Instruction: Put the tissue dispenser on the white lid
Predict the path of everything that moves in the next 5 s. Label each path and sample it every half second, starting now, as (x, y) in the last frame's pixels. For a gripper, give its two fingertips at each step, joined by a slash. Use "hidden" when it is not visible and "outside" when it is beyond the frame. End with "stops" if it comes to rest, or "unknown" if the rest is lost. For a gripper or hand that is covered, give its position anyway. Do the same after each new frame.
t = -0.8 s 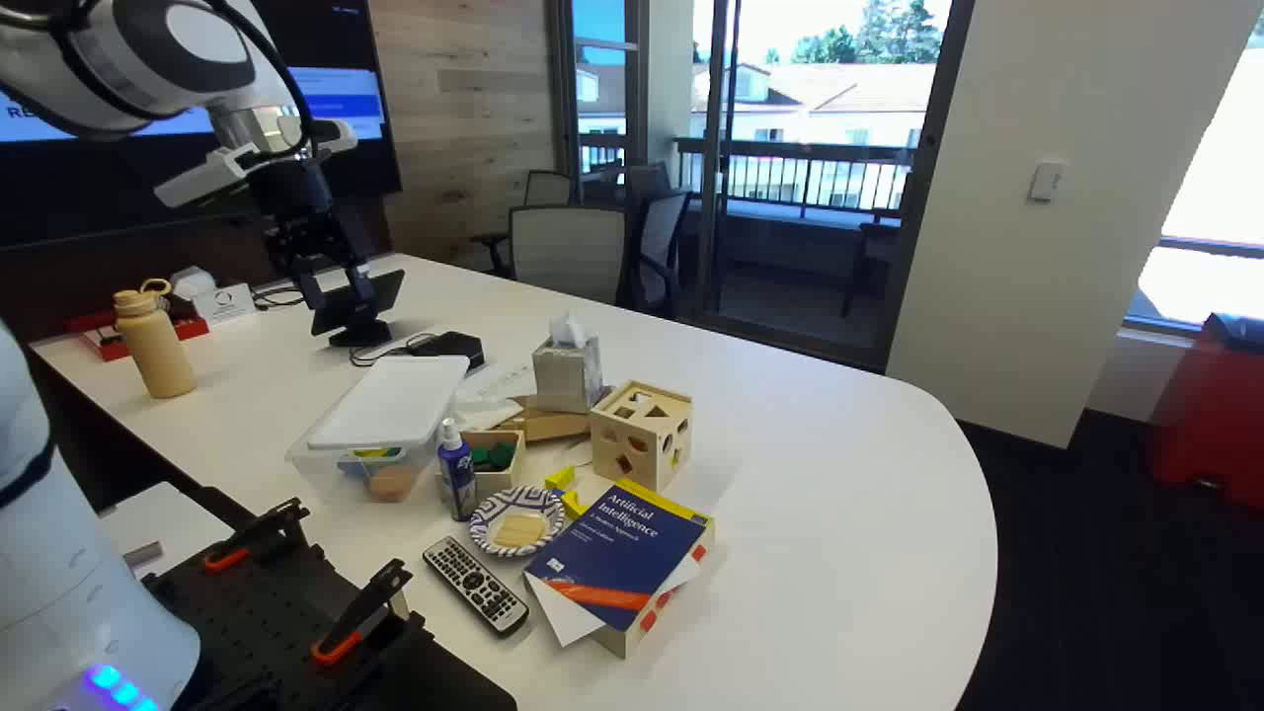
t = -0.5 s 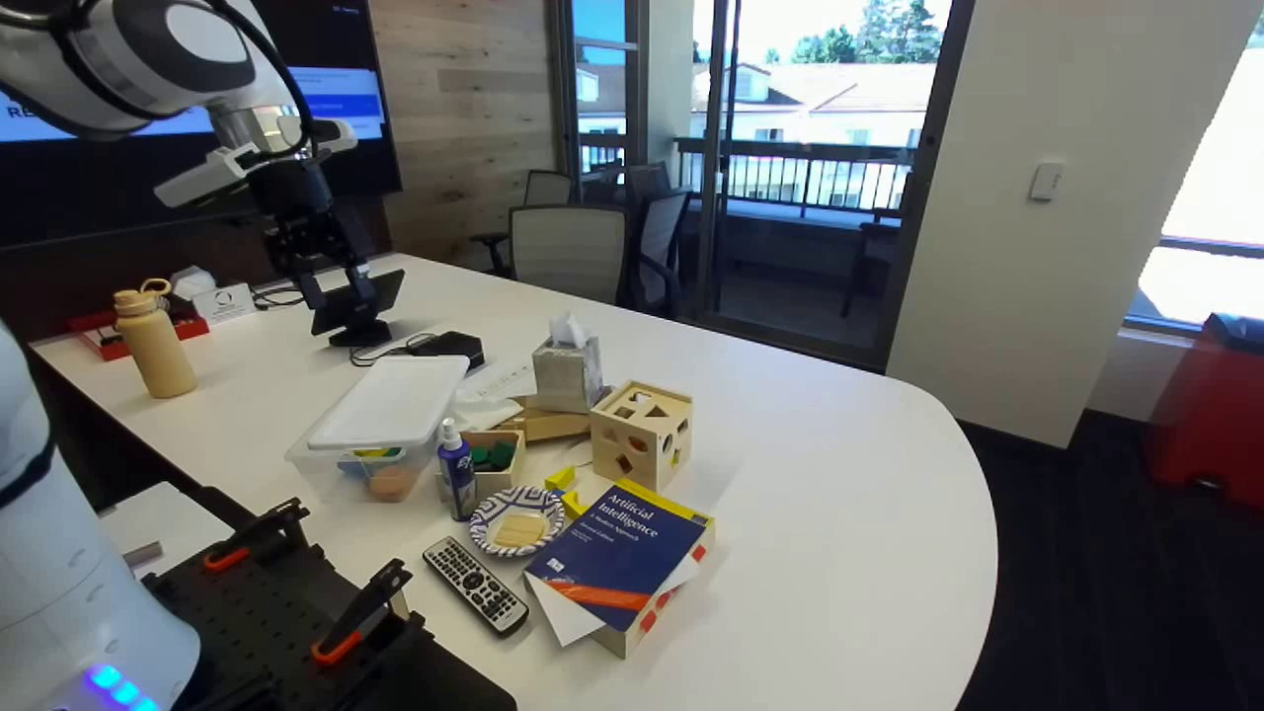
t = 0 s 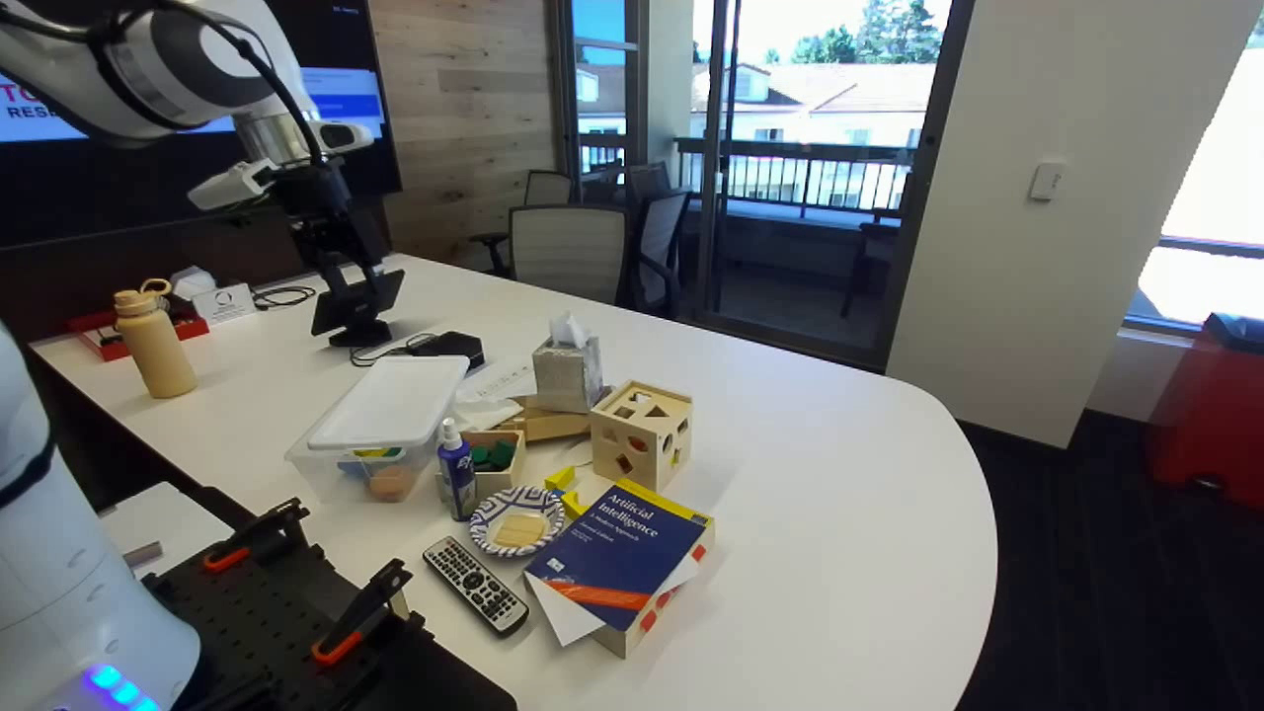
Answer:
gray tissue dispenser: (567, 373) (567, 373) (567, 374) (568, 375) (569, 375) (565, 375) (565, 375) (565, 375) (565, 375) (568, 359) (562, 337)
gripper: (384, 292)/(345, 295) (426, 303)/(406, 286) (505, 319)/(499, 295) (545, 339)/(548, 313) (554, 350)/(563, 326) (551, 350)/(564, 327) (542, 336)/(558, 316) (547, 351)/(565, 333) (544, 379)/(563, 362) (549, 377)/(557, 368) (547, 345)/(548, 343)

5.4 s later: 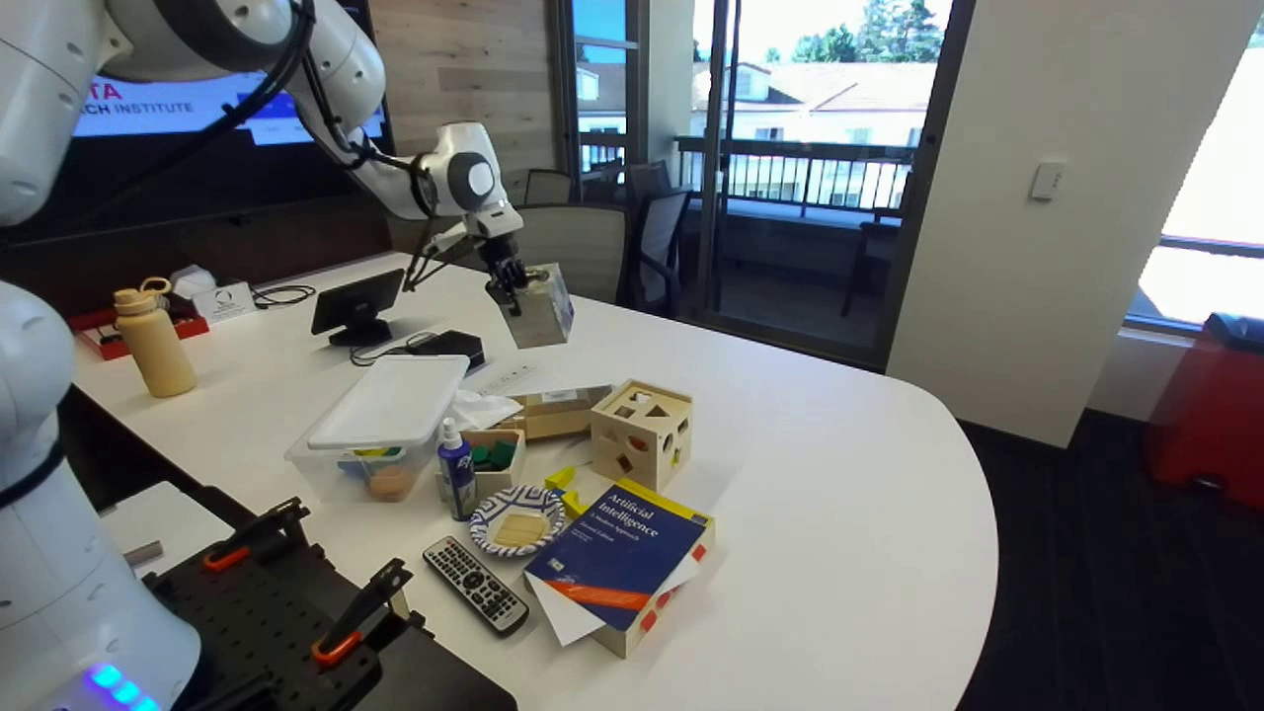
gray tissue dispenser: (537, 306) (462, 333) (402, 376) (371, 413) (369, 421) (371, 411) (369, 384) (372, 361) (386, 362) (397, 375) (397, 374)
gripper: (518, 315)/(519, 314) (442, 331)/(444, 330) (368, 379)/(370, 378) (329, 428)/(333, 426) (330, 422)/(333, 420) (338, 419)/(341, 417) (340, 398)/(342, 396) (348, 365)/(349, 363) (371, 363)/(372, 361) (377, 377)/(381, 373) (376, 358)/(385, 345)

